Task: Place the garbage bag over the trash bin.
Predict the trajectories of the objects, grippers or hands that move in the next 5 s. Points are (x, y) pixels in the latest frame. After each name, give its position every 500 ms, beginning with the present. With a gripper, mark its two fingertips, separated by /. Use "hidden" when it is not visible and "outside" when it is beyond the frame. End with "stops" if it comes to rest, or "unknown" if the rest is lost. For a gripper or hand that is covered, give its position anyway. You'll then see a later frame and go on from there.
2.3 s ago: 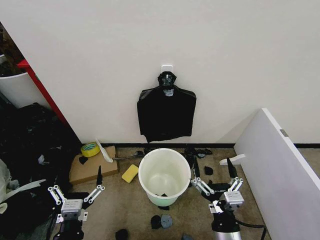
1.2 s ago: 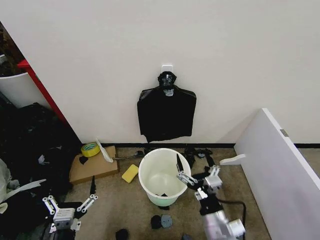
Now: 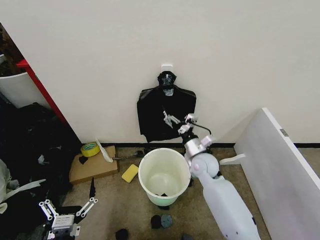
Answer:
black garbage bag: (166, 111) (166, 111) (166, 111) (166, 111) (166, 112) (166, 113) (165, 114) (165, 116) (163, 119) (162, 122) (162, 122)
robot's left gripper: (57, 180)/(91, 179) (58, 178)/(92, 178) (58, 178)/(93, 178) (55, 180)/(90, 180) (60, 180)/(94, 180) (64, 178)/(97, 178) (68, 177)/(100, 177) (73, 175)/(104, 176) (74, 173)/(105, 174) stops
robot's right gripper: (178, 107)/(164, 107) (177, 96)/(164, 95) (172, 93)/(166, 92) (169, 92)/(169, 92) (170, 114)/(170, 114) (166, 134)/(165, 134) (161, 152)/(161, 152) (160, 162)/(159, 162) (157, 170)/(157, 170) (156, 176)/(156, 176) (156, 178)/(156, 179)

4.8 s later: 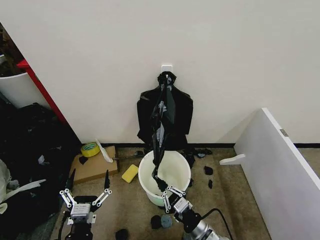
black garbage bag: (162, 122) (162, 122) (163, 118) (163, 116) (163, 116) (163, 116) (163, 117) (161, 120) (158, 121) (159, 121) (161, 121)
robot's left gripper: (75, 171)/(106, 172) (76, 172)/(106, 172) (78, 169)/(108, 170) (78, 168)/(108, 170) (78, 168)/(108, 169) (79, 167)/(109, 168) (79, 162)/(109, 163) (109, 134)/(134, 146) (122, 120)/(141, 134) (140, 116)/(156, 129) (149, 117)/(159, 125)
robot's right gripper: (155, 179)/(155, 179) (158, 175)/(158, 175) (173, 161)/(164, 166) (185, 139)/(165, 146) (175, 128)/(158, 132) (170, 126)/(164, 127) (169, 128)/(169, 128) (169, 126)/(169, 126) (166, 126)/(165, 126) (170, 126)/(169, 127) (172, 125)/(172, 125)

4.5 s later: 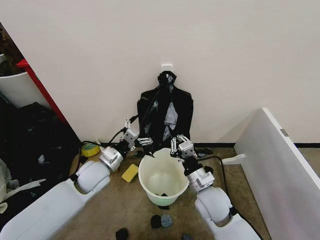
black garbage bag: (159, 121) (161, 121) (163, 120) (165, 120) (167, 125) (170, 136) (169, 155) (170, 162) (169, 170) (164, 182) (164, 181)
robot's left gripper: (140, 116)/(156, 129) (149, 117)/(159, 125) (152, 119)/(153, 120) (148, 113)/(148, 113) (148, 108)/(148, 108) (154, 122)/(154, 122) (154, 131)/(154, 131) (153, 144)/(153, 144) (141, 163)/(141, 163) (134, 180)/(134, 180) (131, 178)/(131, 178)
robot's right gripper: (170, 126)/(169, 127) (172, 125)/(172, 125) (175, 124)/(174, 124) (180, 125)/(180, 125) (188, 126)/(188, 126) (191, 142)/(191, 142) (187, 152)/(187, 152) (189, 165)/(189, 165) (195, 179)/(195, 179) (193, 190)/(193, 190) (194, 193)/(194, 193)

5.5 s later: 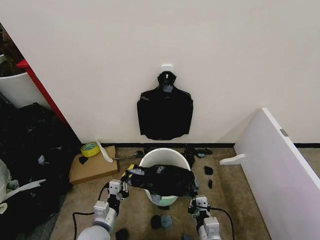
black garbage bag: (162, 182) (163, 186) (164, 189) (164, 188) (163, 185) (165, 189) stops
robot's left gripper: (127, 175)/(127, 175) (131, 183)/(131, 183) (130, 190)/(130, 190) (128, 191)/(128, 191) (128, 174)/(128, 174) (122, 187)/(133, 190) (109, 177)/(128, 179) (115, 178)/(131, 183) (121, 172)/(132, 184) (116, 171)/(126, 183) (126, 184)/(129, 198)
robot's right gripper: (192, 189)/(192, 189) (192, 196)/(192, 196) (194, 202)/(194, 202) (194, 200)/(194, 200) (193, 192)/(193, 192) (200, 199)/(188, 202) (213, 198)/(192, 202) (211, 194)/(190, 199) (210, 193)/(189, 197) (210, 192)/(189, 197) (206, 191)/(185, 196)

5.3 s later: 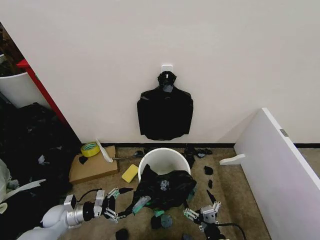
robot's left gripper: (130, 191)/(131, 209) (126, 176)/(128, 195) (127, 177)/(130, 196) (130, 177)/(132, 196) (131, 179)/(133, 198) (133, 183)/(135, 204) (124, 180)/(126, 200) (118, 175)/(121, 196) (107, 156)/(118, 170) (99, 158)/(116, 165) (82, 167)/(106, 167)
robot's right gripper: (205, 191)/(185, 196) (201, 181)/(180, 189) (161, 179)/(148, 203) (143, 184)/(135, 202) (141, 193)/(139, 197) (139, 179)/(139, 179) (143, 176)/(139, 183) (153, 182)/(150, 203) (168, 160)/(155, 180) (187, 147)/(176, 159) (180, 147)/(172, 159)

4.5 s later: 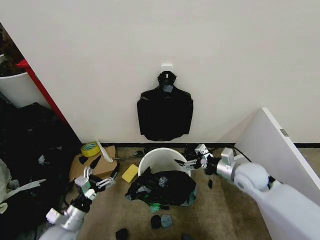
black garbage bag: (162, 188) (162, 188) (162, 188) (164, 192) (165, 182) (163, 173) (160, 169) stops
white plastic trash bin: (165, 176) (165, 176) (164, 176) (164, 177) (168, 170) (173, 164) (174, 166) (175, 169) stops
robot's left gripper: (99, 158)/(116, 165) (82, 167)/(106, 167) (96, 173)/(118, 174) (97, 171)/(119, 172) (95, 171)/(118, 171) (94, 166)/(117, 166) (94, 164)/(117, 165) (90, 162)/(113, 163) (92, 162)/(115, 163) (90, 163)/(113, 163) (90, 166)/(113, 166)
robot's right gripper: (187, 147)/(176, 159) (180, 147)/(172, 159) (172, 153)/(167, 161) (170, 156)/(169, 157) (180, 150)/(180, 150) (195, 154)/(194, 154) (196, 161)/(196, 160) (195, 168)/(195, 167) (210, 170)/(201, 167) (190, 161)/(171, 171) (176, 168)/(160, 180)

